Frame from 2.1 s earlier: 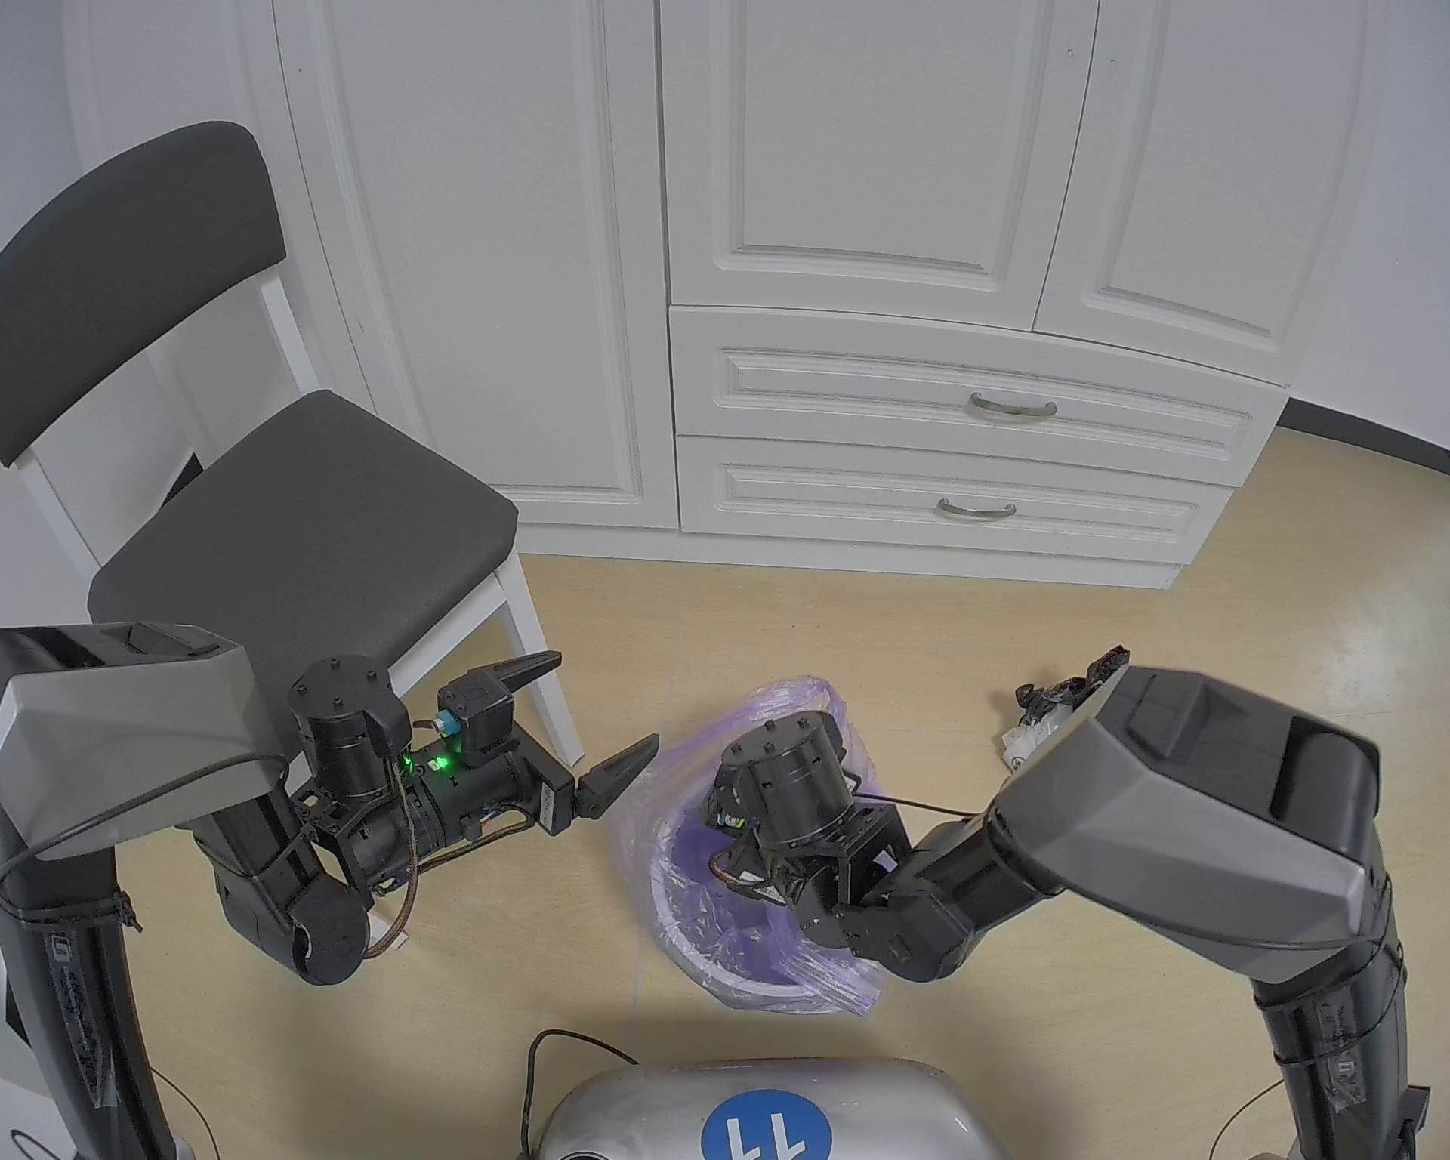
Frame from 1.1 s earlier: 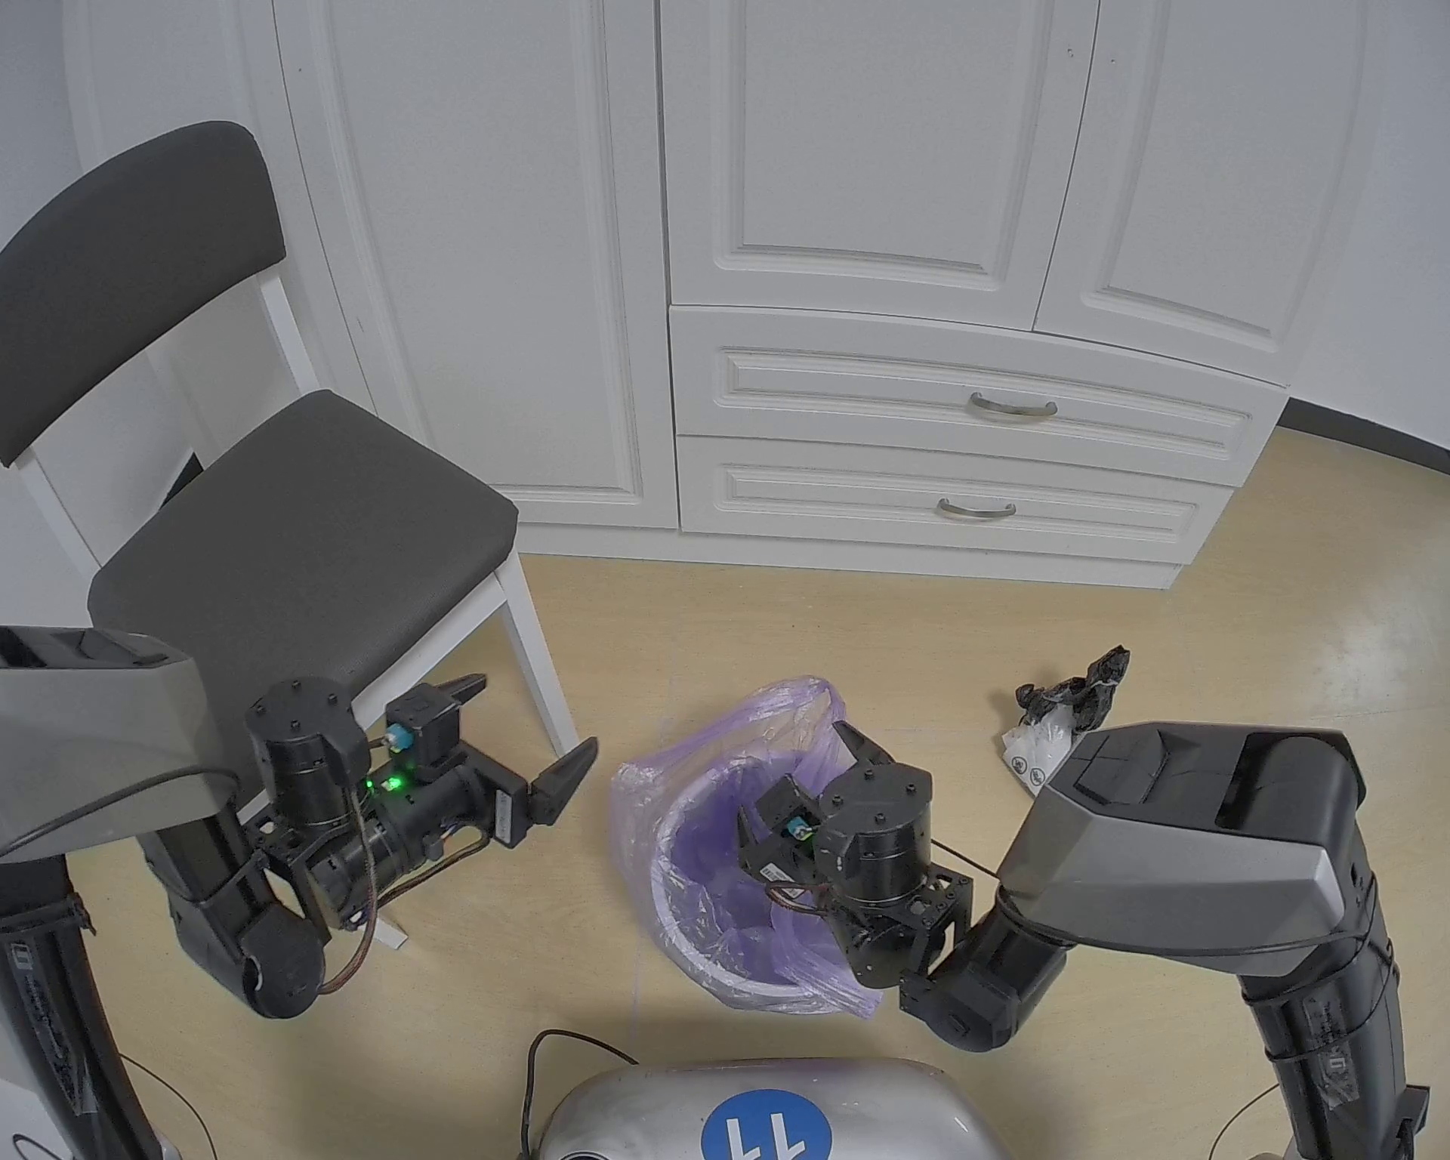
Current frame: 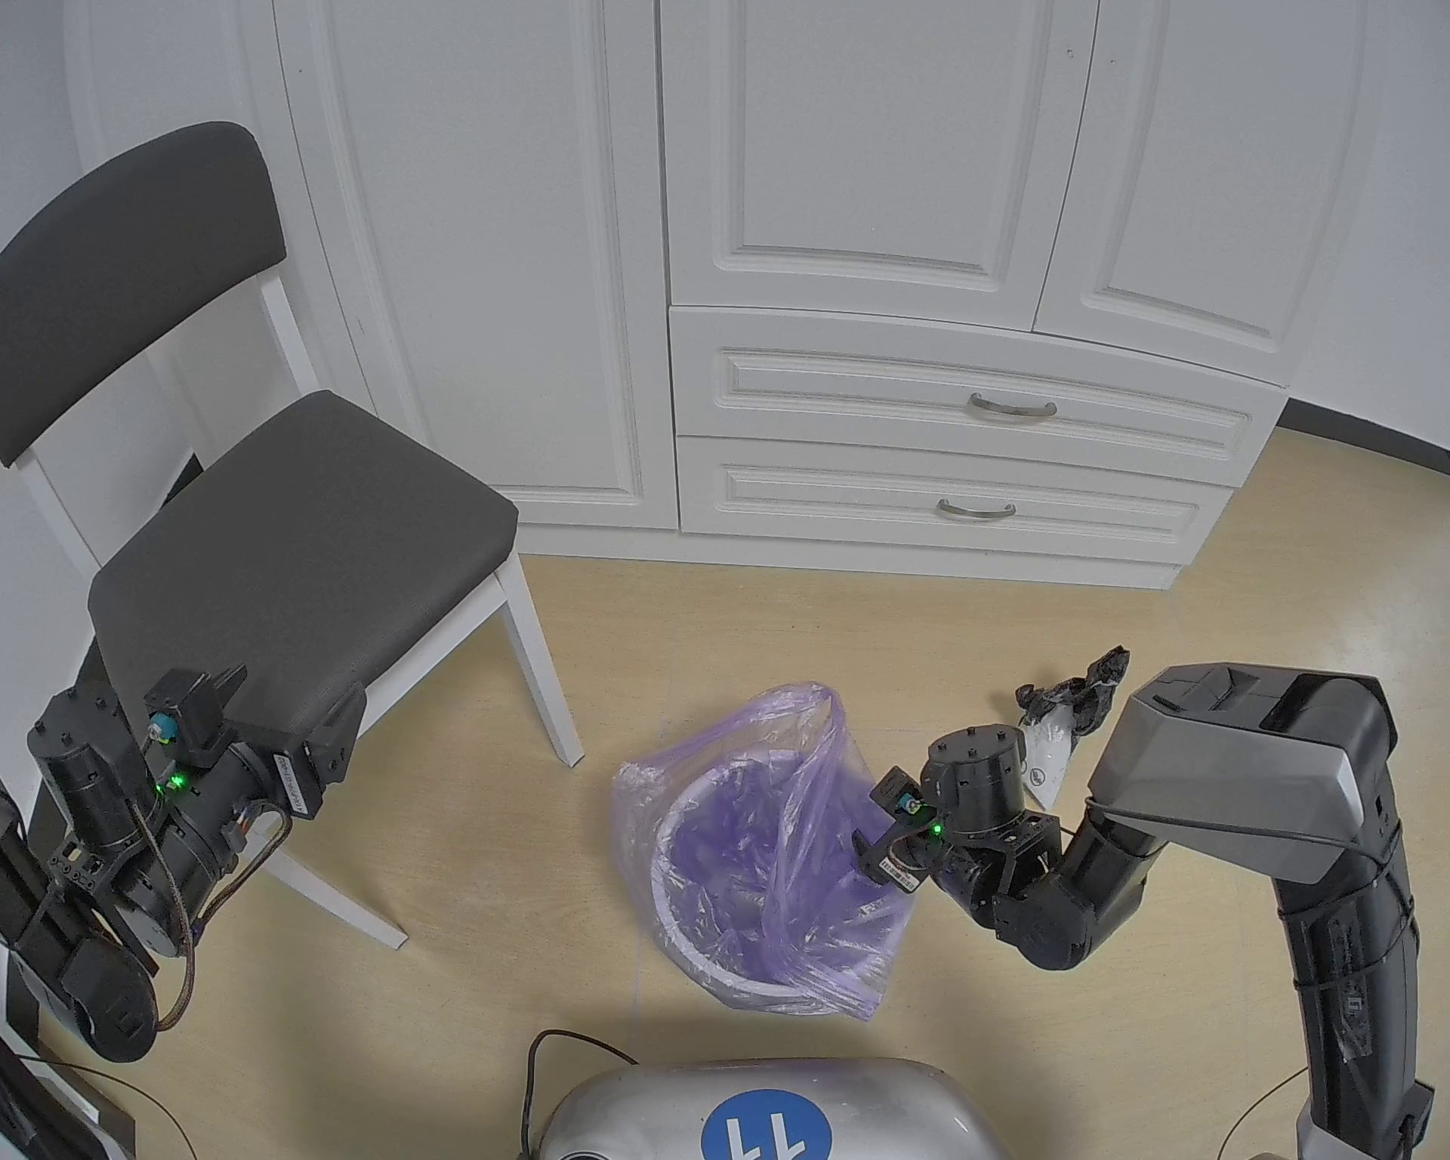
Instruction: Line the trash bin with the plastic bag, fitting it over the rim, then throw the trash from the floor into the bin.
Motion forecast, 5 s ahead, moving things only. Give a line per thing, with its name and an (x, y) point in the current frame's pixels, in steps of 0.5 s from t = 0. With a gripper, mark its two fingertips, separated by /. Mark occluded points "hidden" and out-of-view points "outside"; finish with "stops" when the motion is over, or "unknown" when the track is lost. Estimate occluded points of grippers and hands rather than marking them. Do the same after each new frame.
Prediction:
purple plastic bag: (761, 850) (752, 851) (747, 856) (747, 858) (748, 859) (750, 861) (733, 858) (711, 855) stops
white round trash bin: (782, 872) (782, 872) (782, 872) (783, 872) (784, 872) (786, 872) (767, 871) (743, 870) stops
robot's left gripper: (241, 671)/(354, 689) (247, 670)/(360, 690) (245, 659)/(362, 683) (326, 665)/(459, 716) (377, 653)/(512, 714) (358, 648)/(474, 706) (327, 635)/(412, 672) (326, 642)/(412, 678) stops
robot's right gripper: (863, 831)/(934, 752) (814, 821)/(885, 751) (814, 791)/(887, 729) (837, 807)/(911, 742) (823, 745)/(913, 680) (776, 784)/(869, 718) (729, 800)/(833, 743) (707, 857)/(802, 800) (680, 901)/(770, 841) (722, 882)/(727, 878) (745, 808)/(750, 806)

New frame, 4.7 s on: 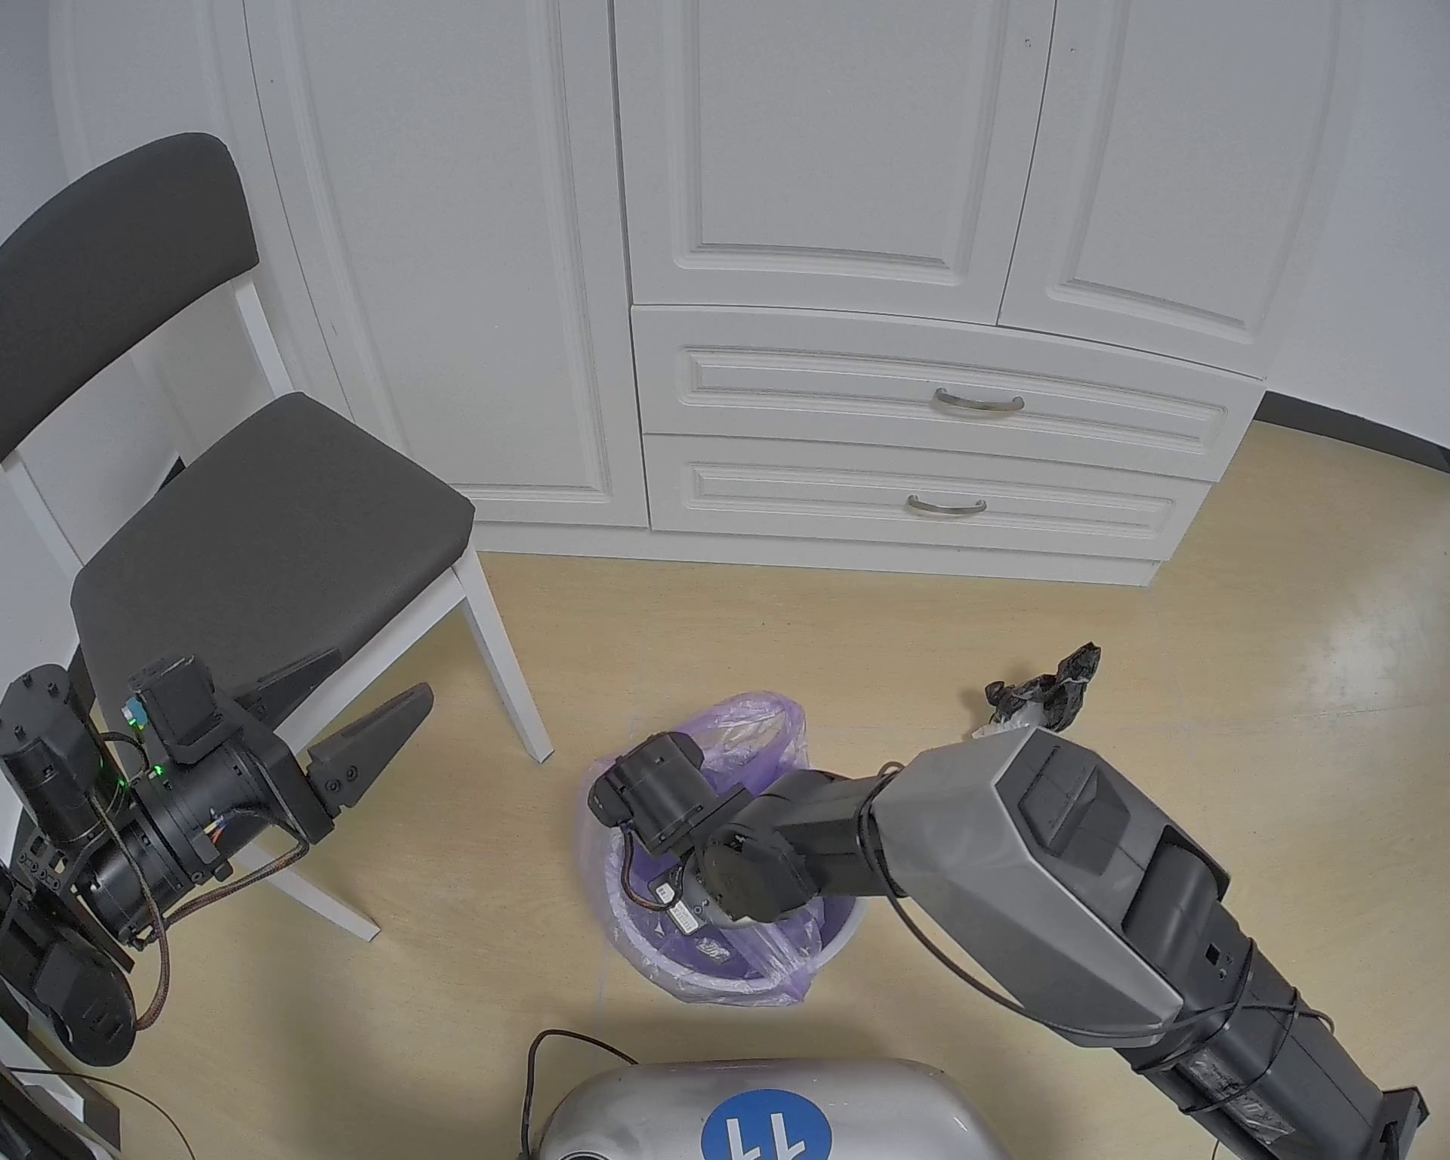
purple plastic bag: (709, 854) (722, 850) (735, 847) (748, 843) stops
robot's left gripper: (334, 653)/(420, 689) (331, 650)/(417, 686) (333, 653)/(419, 689) (336, 657)/(422, 693) (351, 674)/(438, 714) (368, 699)/(460, 752) (428, 725)/(528, 784) (550, 689)/(654, 720) (604, 710)/(699, 731) (589, 734)/(677, 751) (592, 717)/(678, 730)
robot's right gripper: (722, 864)/(726, 861) (798, 814)/(804, 811) (927, 806)/(933, 804) (960, 817)/(965, 815) (940, 809)/(945, 807) (910, 820)/(999, 778) (913, 746)/(1017, 717) (903, 700)/(1011, 684) (834, 733)/(937, 742) (831, 751)/(927, 762) (843, 764)/(935, 777)

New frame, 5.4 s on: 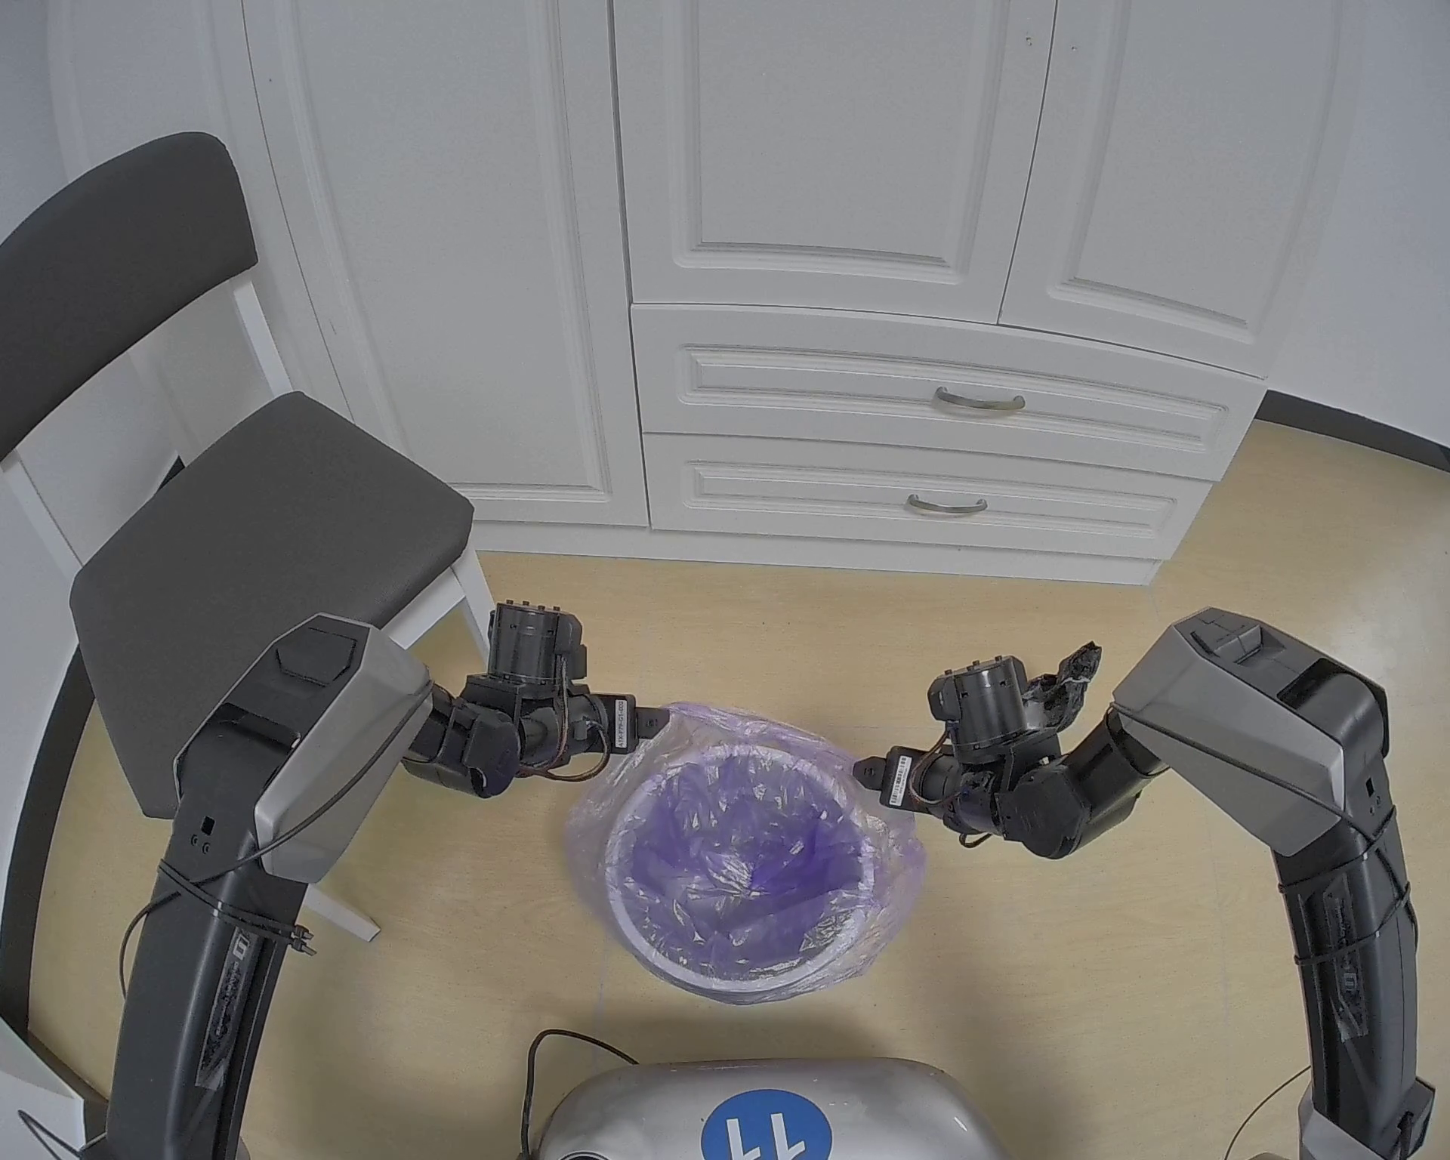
purple plastic bag: (743, 852) (741, 865) (741, 865) (741, 864) (741, 863) (741, 863) (716, 843) (710, 821) (711, 800) stops
white round trash bin: (739, 870) (739, 870) (739, 870) (739, 870) (739, 870) (739, 870) (711, 843) (717, 817) (732, 793) stops
robot's left gripper: (577, 708)/(662, 712) (564, 746)/(648, 753) (550, 745)/(634, 751) (530, 752)/(616, 755) (518, 733)/(611, 747) (515, 706)/(611, 725) (509, 700)/(605, 719) (507, 693)/(604, 711) (509, 690)/(606, 708) (498, 675)/(597, 692) (483, 691)/(585, 710)
robot's right gripper: (862, 770)/(949, 785) (863, 798)/(949, 812) (858, 776)/(941, 801) (833, 703)/(908, 748) (921, 805)/(1012, 788) (901, 909)/(983, 864) (838, 861)/(921, 821) (832, 763)/(917, 737) (852, 722)/(936, 712) (875, 705)/(952, 723) (847, 662)/(916, 700)

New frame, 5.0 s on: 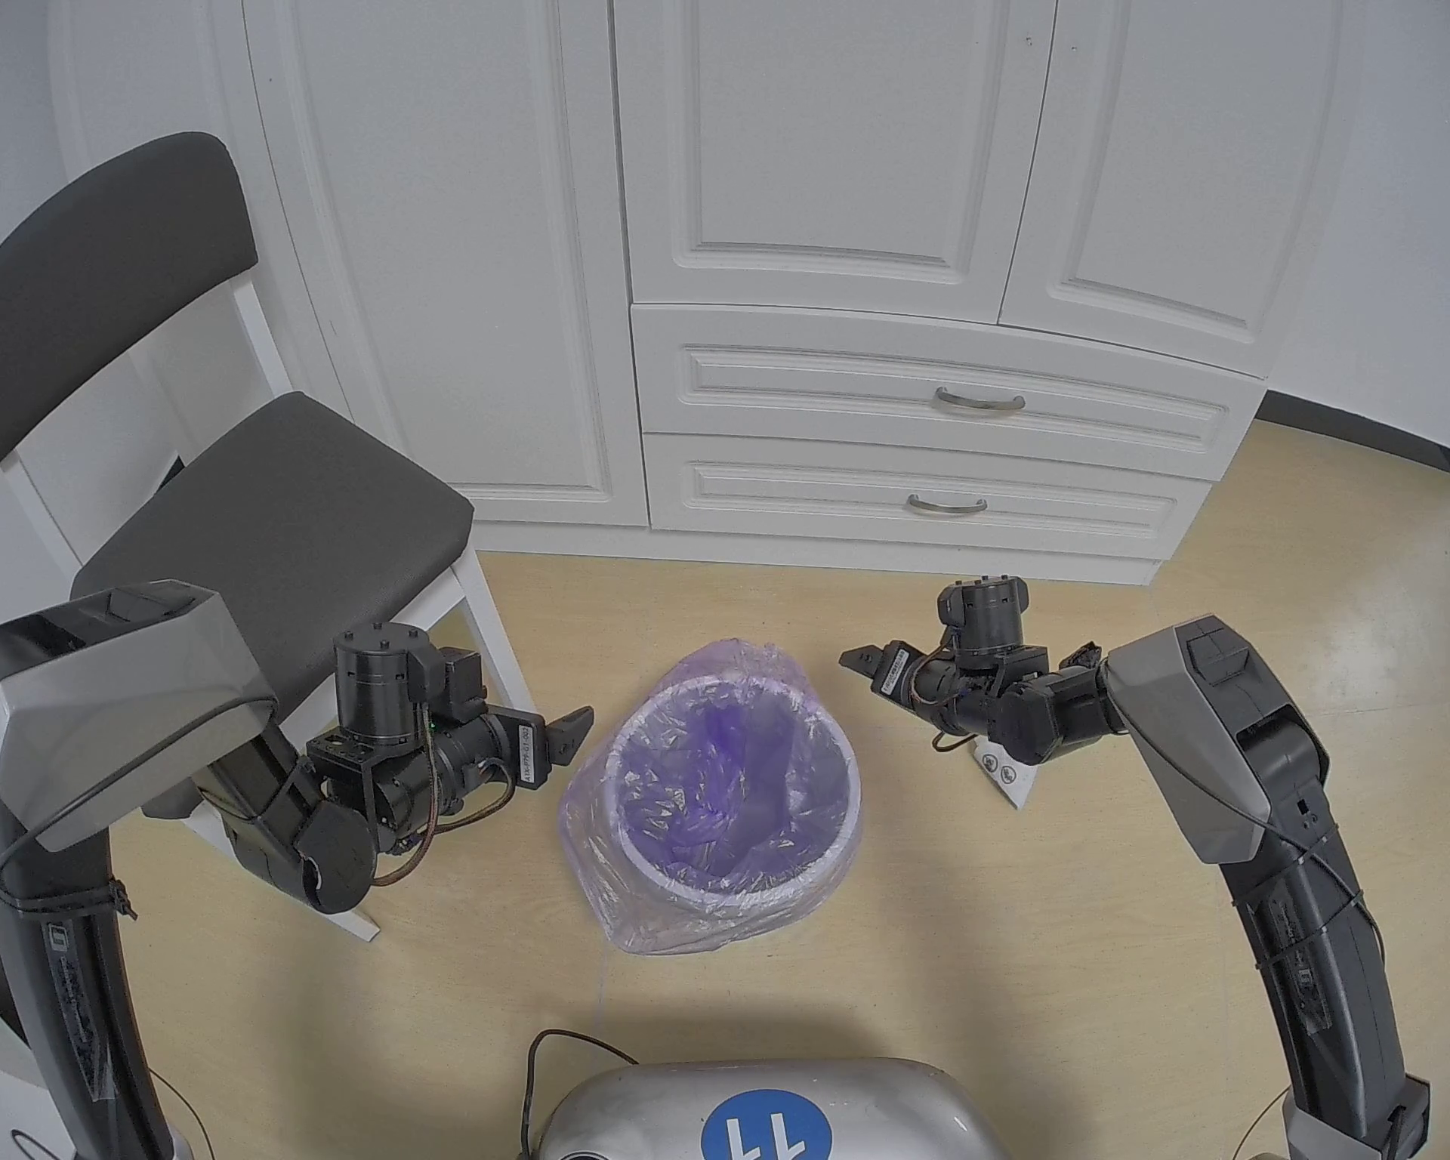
purple plastic bag: (711, 800) (705, 804) (705, 807) (714, 809) (714, 809) (714, 809) (714, 809) (706, 820) (707, 828) stops
robot's left gripper: (483, 691)/(585, 710) (483, 697)/(585, 718) (488, 702)/(590, 723) (488, 705)/(591, 727) (488, 705)/(590, 727) (485, 703)/(587, 725) (485, 705)/(587, 726) (486, 706)/(588, 728) (487, 707)/(589, 729) (492, 739)/(591, 765) (484, 786)/(576, 814)
robot's right gripper: (847, 662)/(916, 700) (827, 717)/(900, 746) (836, 757)/(911, 778) (859, 809)/(938, 822) (860, 680)/(932, 707) (795, 682)/(865, 698) (805, 684)/(875, 695) (804, 708)/(875, 718) (817, 751)/(889, 755) (835, 780)/(908, 779) (841, 778)/(915, 778)

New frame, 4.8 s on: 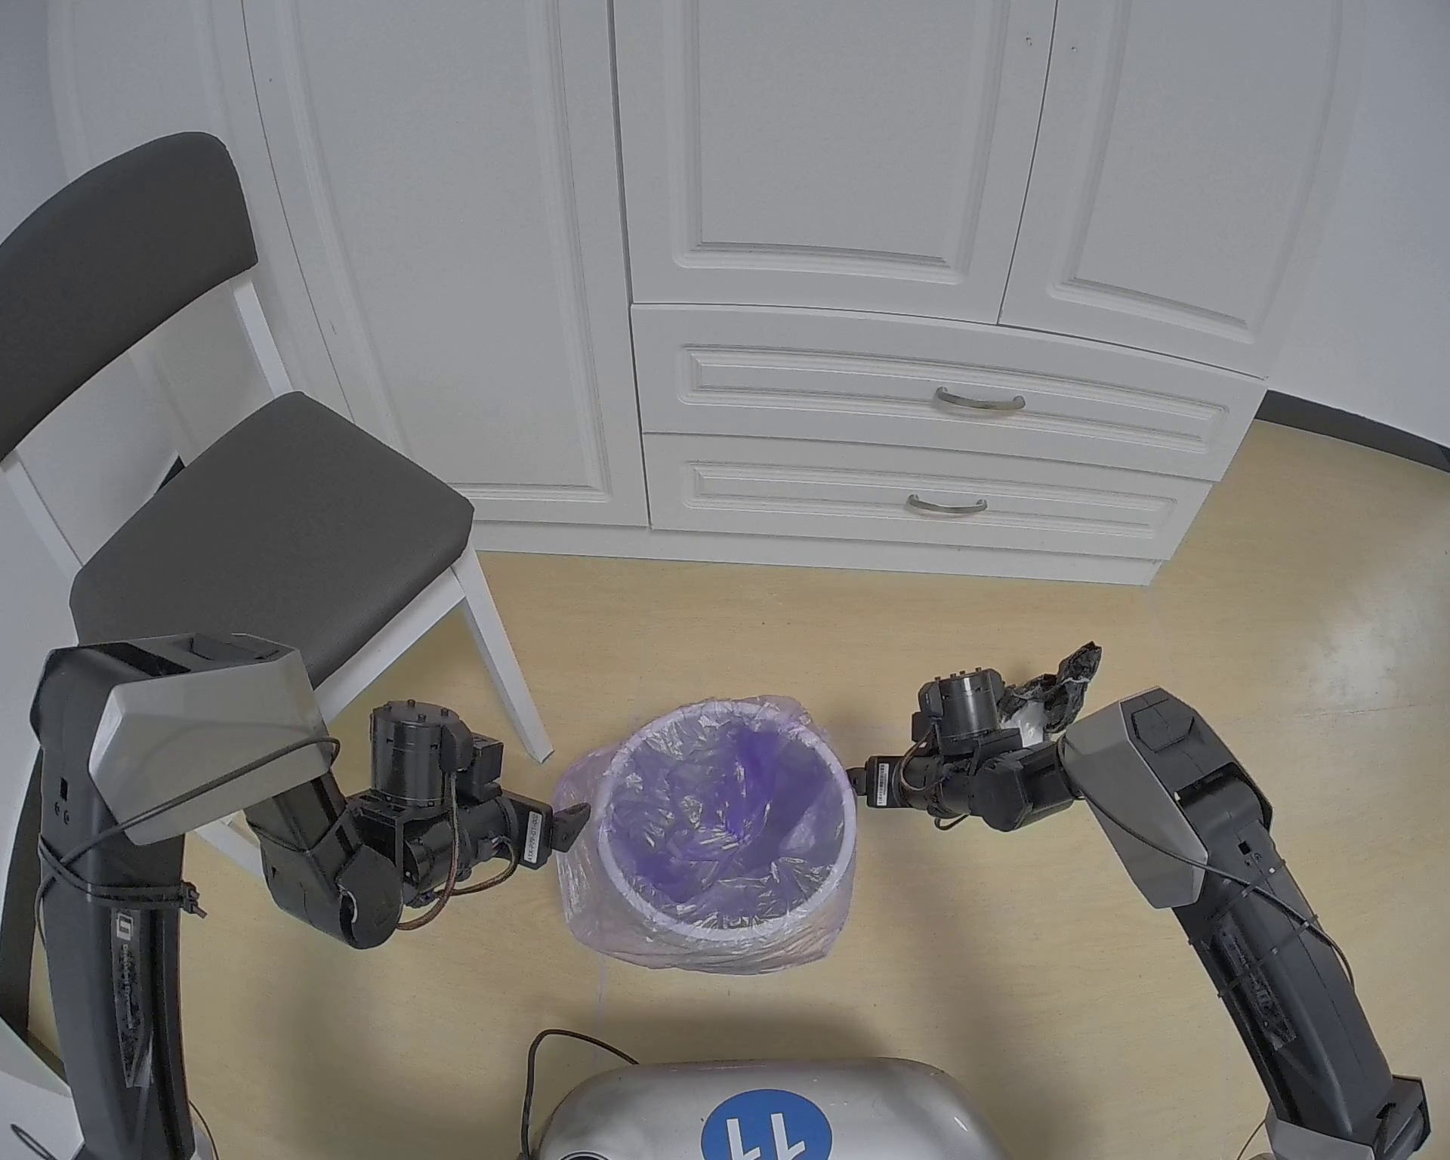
robot's left gripper: (488, 774)/(582, 805) (485, 791)/(573, 817) (486, 762)/(569, 789) (510, 735)/(587, 766) (546, 759)/(623, 783) (540, 742)/(620, 753) (510, 778)/(594, 792) (478, 781)/(569, 799) (455, 765)/(550, 786) (453, 749)/(550, 770) (453, 750)/(550, 771)
robot's right gripper: (839, 779)/(912, 779) (842, 778)/(916, 778) (844, 777)/(918, 778) (849, 769)/(922, 770) (850, 771)/(922, 772) (852, 773)/(925, 774) (874, 724)/(951, 727) (831, 653)/(919, 652) (805, 715)/(895, 696) (814, 713)/(901, 696) (825, 707)/(912, 692)

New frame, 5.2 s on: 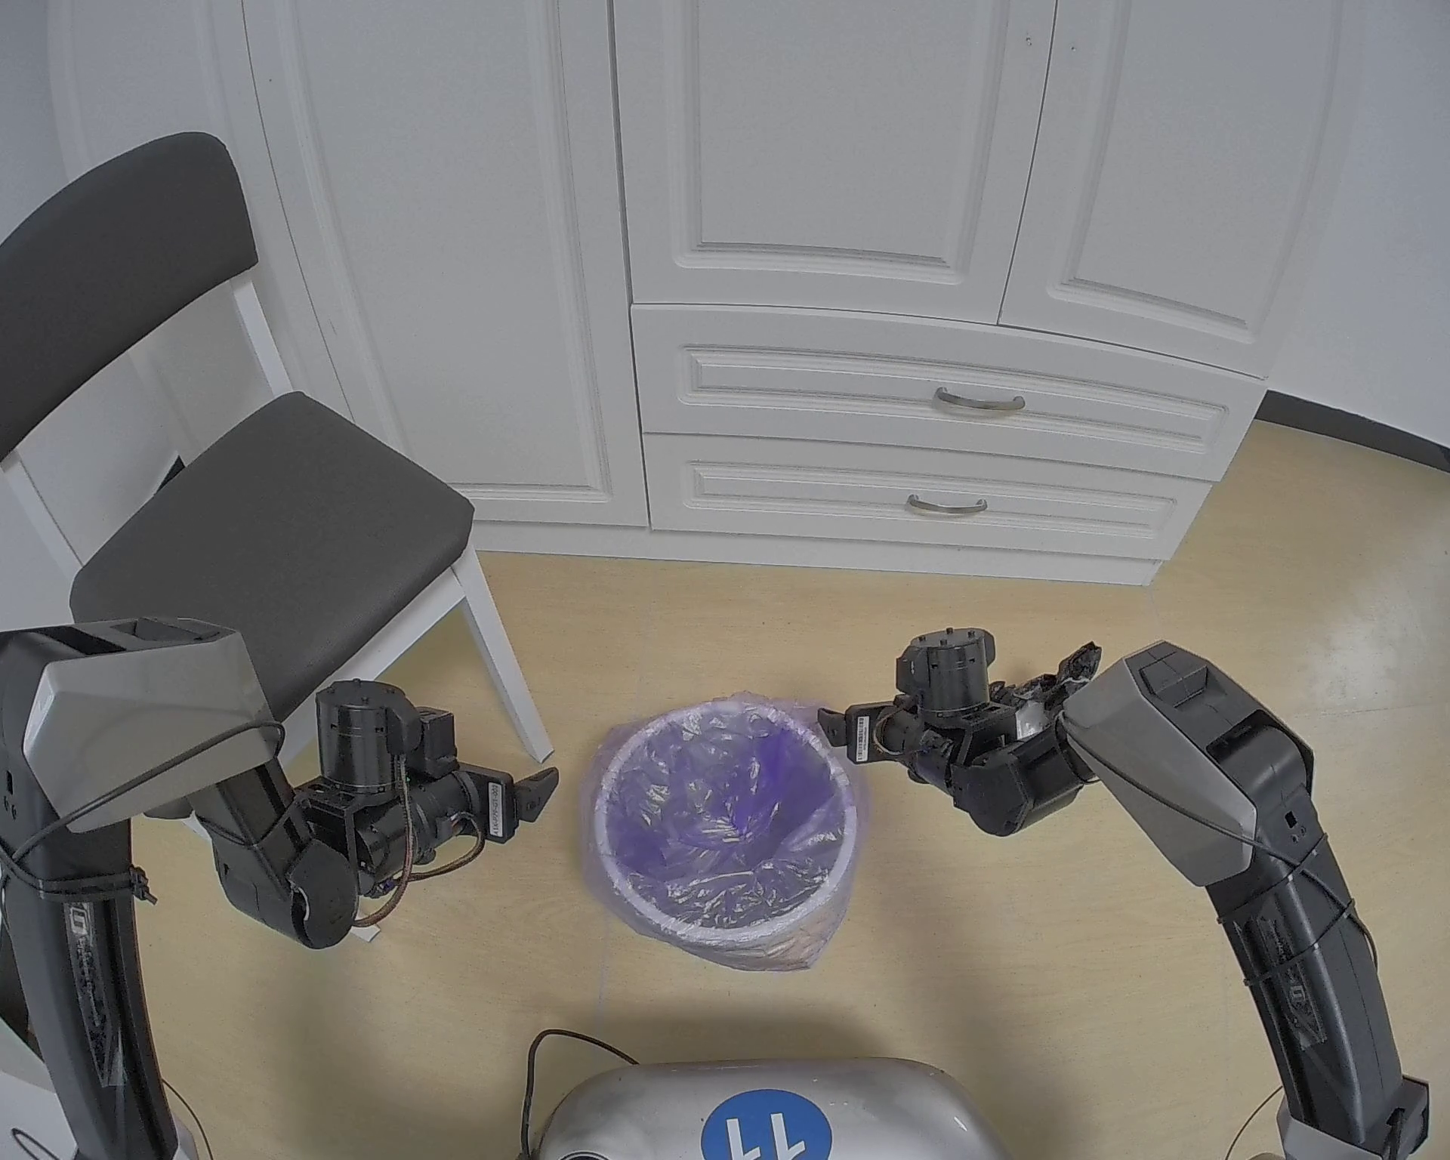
robot's left gripper: (453, 750)/(550, 771) (454, 750)/(551, 771) (452, 745)/(549, 766) (451, 734)/(550, 756) (447, 725)/(547, 747) stops
robot's right gripper: (827, 713)/(912, 703) (825, 714)/(909, 709) (802, 718)/(895, 702) (738, 792)/(835, 750) (741, 813)/(828, 750) (748, 879)/(824, 801) (728, 909)/(804, 831) (710, 904)/(793, 831) (710, 883)/(797, 819) (703, 906)/(789, 842) (702, 914)/(788, 850)

